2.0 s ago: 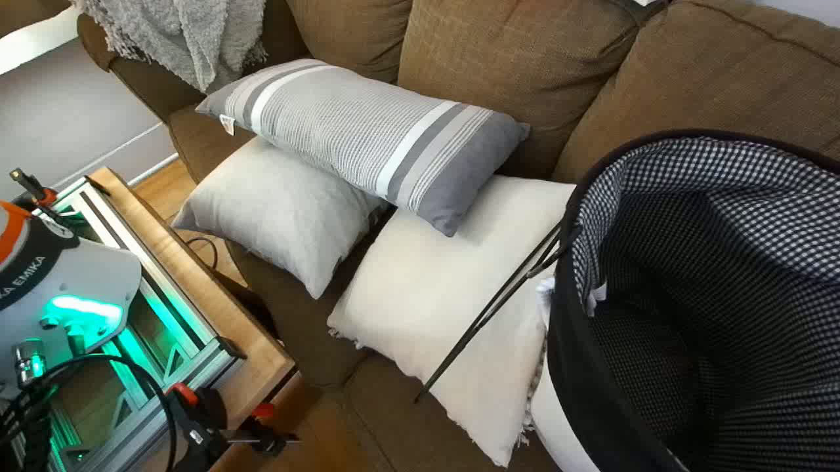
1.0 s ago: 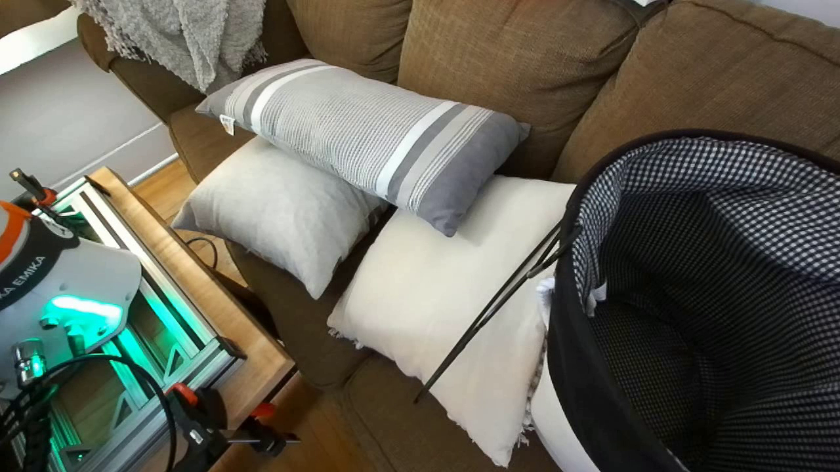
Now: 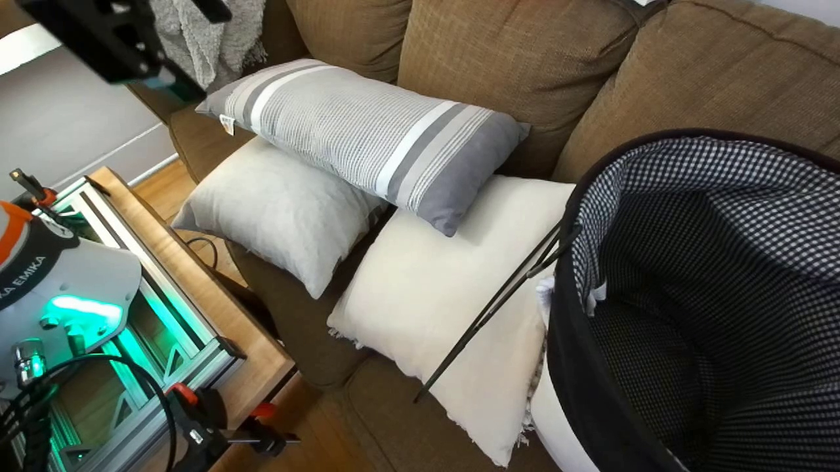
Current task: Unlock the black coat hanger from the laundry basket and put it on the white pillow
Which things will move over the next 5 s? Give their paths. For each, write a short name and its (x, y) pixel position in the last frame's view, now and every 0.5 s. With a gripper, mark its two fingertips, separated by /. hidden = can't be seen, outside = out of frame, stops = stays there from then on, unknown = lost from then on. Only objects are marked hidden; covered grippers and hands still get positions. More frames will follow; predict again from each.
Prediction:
gripper: (200, 97)/(224, 26) (174, 247)/(228, 161) (175, 247)/(228, 162) (175, 247)/(228, 161) (175, 246)/(229, 160) (282, 252)/(327, 146) (409, 298)/(424, 197) (408, 290)/(424, 187) (413, 344)/(457, 237) (424, 234)/(458, 168) (426, 222)/(464, 157)

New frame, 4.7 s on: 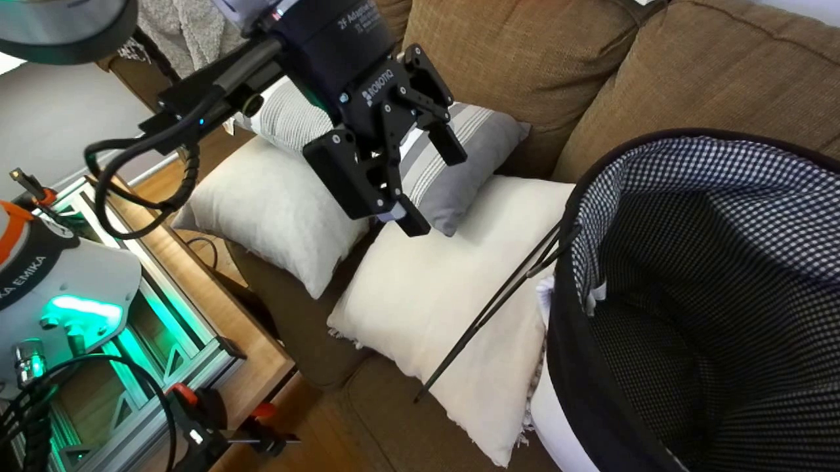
black coat hanger: (504, 296) (504, 296) (504, 296) (504, 296) (504, 296) (502, 295) (505, 294) (506, 290) (499, 269) (480, 211) (453, 160)
gripper: (424, 230)/(458, 166) (428, 210)/(471, 147) (441, 249)/(493, 195) (451, 273)/(499, 225) (473, 273)/(524, 224) (508, 297)/(558, 248) (535, 303)/(556, 283) (548, 290)/(554, 284) (539, 252)/(544, 246) (511, 169)/(514, 163) (491, 85)/(491, 78)

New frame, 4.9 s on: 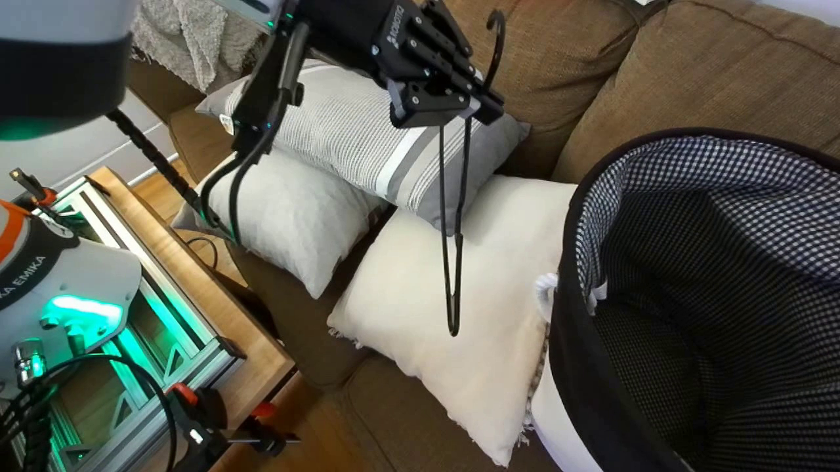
black coat hanger: (461, 163) (432, 153) (404, 143) (402, 163) hidden hidden (390, 216) (421, 190) (451, 174) (468, 197) (480, 214)
gripper: (496, 114)/(496, 107) (474, 65)/(473, 57) (446, 112)/(446, 105) (453, 173)/(455, 167) (455, 195)/(457, 189) (426, 260)/(430, 255) (418, 281)/(422, 276) (437, 262)/(441, 256) (492, 196)/(496, 188) (512, 170)/(539, 124) (459, 222)/(491, 153)

